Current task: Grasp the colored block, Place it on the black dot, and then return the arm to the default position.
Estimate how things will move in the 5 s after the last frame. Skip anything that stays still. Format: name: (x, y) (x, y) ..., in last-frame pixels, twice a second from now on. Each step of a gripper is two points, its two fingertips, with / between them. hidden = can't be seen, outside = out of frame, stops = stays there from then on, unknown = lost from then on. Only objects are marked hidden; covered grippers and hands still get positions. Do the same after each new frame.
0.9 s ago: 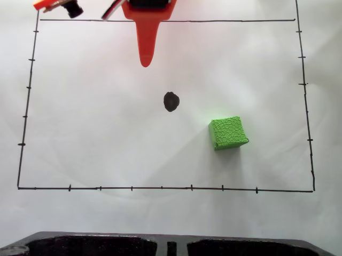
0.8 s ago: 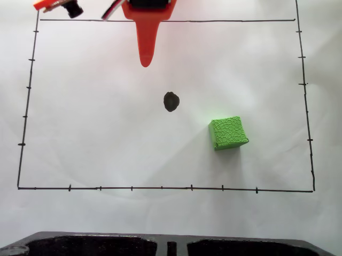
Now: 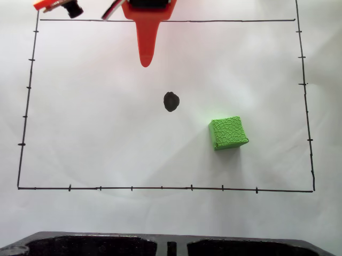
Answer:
green textured block: (229, 133) (229, 133) (229, 133) (229, 133) (229, 133) (229, 133) (228, 134) (217, 121) (181, 99) (167, 96) (166, 96)
gripper: (149, 74)/(149, 74) (154, 78)/(154, 78) (193, 103)/(193, 103) (228, 117)/(229, 136) (232, 114)/(235, 147) (227, 123)/(230, 156) (233, 129)/(236, 152) (226, 119)/(228, 134) (180, 93)/(181, 107) (172, 93)/(172, 107) (166, 84)/(166, 127)

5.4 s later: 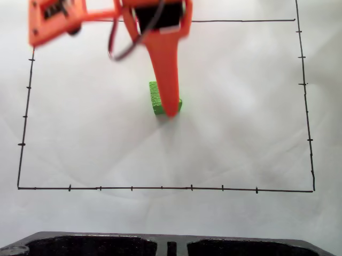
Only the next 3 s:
gripper: (159, 60)/(160, 119) (140, 31)/(139, 59) (138, 40)/(138, 40) (141, 66)/(141, 66) stops

